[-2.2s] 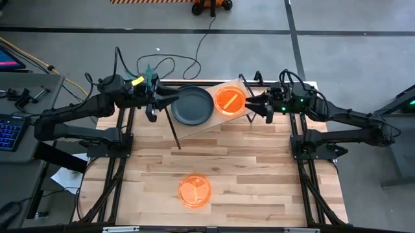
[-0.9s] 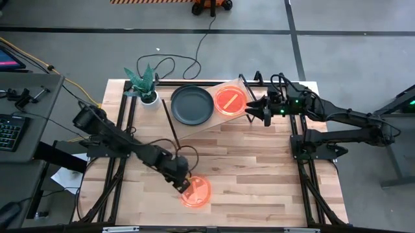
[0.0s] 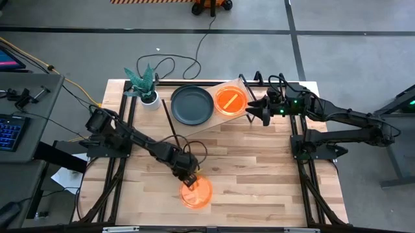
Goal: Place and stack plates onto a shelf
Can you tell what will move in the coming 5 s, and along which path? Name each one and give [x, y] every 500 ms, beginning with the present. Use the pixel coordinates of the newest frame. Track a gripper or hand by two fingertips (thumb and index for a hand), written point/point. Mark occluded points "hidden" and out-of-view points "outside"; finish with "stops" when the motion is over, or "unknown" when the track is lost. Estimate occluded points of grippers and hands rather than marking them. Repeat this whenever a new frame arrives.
translucent orange plate: [196, 192] [200, 173] [216, 129] [227, 89] [229, 92] [231, 96] [232, 98] stops
robot's left gripper: [185, 179]/[185, 179] [186, 162]/[186, 162] [200, 117]/[200, 117] [213, 83]/[213, 83] [221, 87]/[221, 87] [218, 89]/[218, 89] [218, 88]/[219, 89] [215, 85]/[218, 88] [199, 63]/[202, 68] [175, 66]/[178, 70] [176, 67]/[179, 69]
robot's right gripper: [246, 109]/[248, 105] [246, 110]/[248, 105] [247, 98]/[247, 93] [253, 86]/[252, 80] [252, 86]/[252, 80] [251, 88]/[251, 82] [251, 88]/[251, 82] [251, 88]/[251, 82] [250, 88]/[251, 82] [243, 89]/[244, 84] [237, 90]/[238, 86]

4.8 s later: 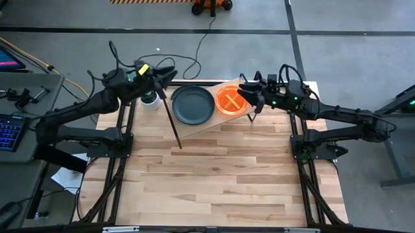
hand on the left: outside outside [169, 227]/[160, 221] [168, 225]/[160, 219] [167, 222]/[160, 216] [166, 219]/[160, 213] [165, 221]/[158, 215] [164, 221]/[155, 215] stops
robot's left gripper: [174, 67]/[177, 71] [180, 63]/[184, 64] [175, 83]/[179, 83] [180, 84]/[184, 84] [177, 85]/[180, 85] [174, 82]/[177, 83] [176, 87]/[179, 88] [178, 87]/[181, 87] [177, 89]/[181, 90] [176, 94]/[179, 94] [179, 93]/[180, 93]
robot's right gripper: [238, 90]/[239, 86] [238, 85]/[240, 83] [237, 90]/[238, 88] [232, 94]/[234, 92] [228, 97]/[231, 96] stops

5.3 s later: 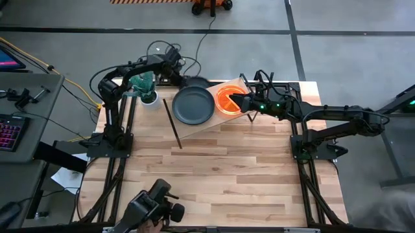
dark gray plate: [195, 93] [202, 61] [195, 56] [194, 90] [193, 99] [193, 98] [193, 96] [197, 103] [197, 101] [195, 103] [194, 105]
hand on the left: [161, 222]/[154, 215] [163, 211]/[152, 208] outside outside outside outside outside outside outside outside outside
robot's left gripper: [181, 87]/[181, 87] [185, 59]/[185, 59] [176, 51]/[176, 51] [173, 86]/[173, 87] [173, 91]/[173, 91] [174, 88]/[174, 88] [171, 91]/[171, 91] [179, 99]/[179, 99] [176, 96]/[177, 96] stops
robot's right gripper: [230, 96]/[233, 95] [229, 97]/[233, 96] [239, 88]/[242, 85] [251, 83]/[255, 79] [251, 87]/[255, 83] stops

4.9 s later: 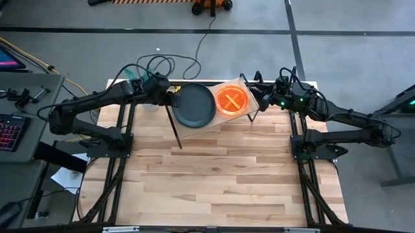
robot's left gripper: [174, 98]/[175, 98] [174, 98]/[175, 98] [174, 96]/[177, 97] [172, 94]/[177, 95] [181, 77]/[185, 78] [182, 84]/[182, 89] [182, 93]/[183, 95] [173, 103]/[173, 103] [167, 112]/[167, 112] [167, 119]/[167, 119] [170, 132]/[170, 132]
robot's right gripper: [250, 89]/[254, 85] [250, 89]/[254, 85] [250, 89]/[254, 85] [250, 89]/[254, 86] [250, 88]/[254, 85] [250, 87]/[252, 83] [249, 90]/[250, 86] [252, 100]/[252, 100] [256, 106]/[256, 106] [260, 107]/[260, 107] [260, 107]/[260, 107]

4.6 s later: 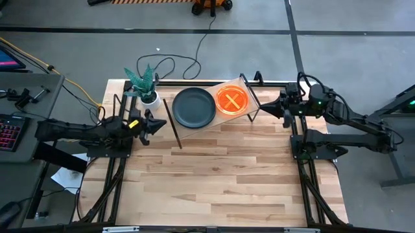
robot's left gripper: [167, 122]/[167, 122] [170, 132]/[170, 132] [170, 132]/[170, 132] [163, 128]/[163, 128] [164, 132]/[164, 132] [164, 132]/[164, 132] [164, 132]/[164, 132] [164, 132]/[164, 132] [164, 133]/[164, 133] [163, 137]/[163, 137] [163, 137]/[163, 137]
robot's right gripper: [260, 107]/[260, 107] [260, 107]/[260, 107] [261, 113]/[261, 113] [277, 122]/[277, 122] [264, 129]/[264, 129] [260, 129]/[260, 129] [258, 130]/[258, 130] [257, 129]/[257, 129] [257, 133]/[257, 133] [260, 128]/[260, 128] [260, 129]/[260, 129]

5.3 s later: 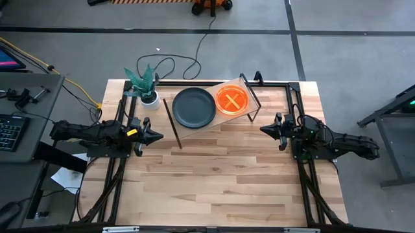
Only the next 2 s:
hand on the left: outside [2, 194]/[14, 195] [0, 201]/[6, 200] [0, 206]/[10, 206] [0, 201]/[7, 199]

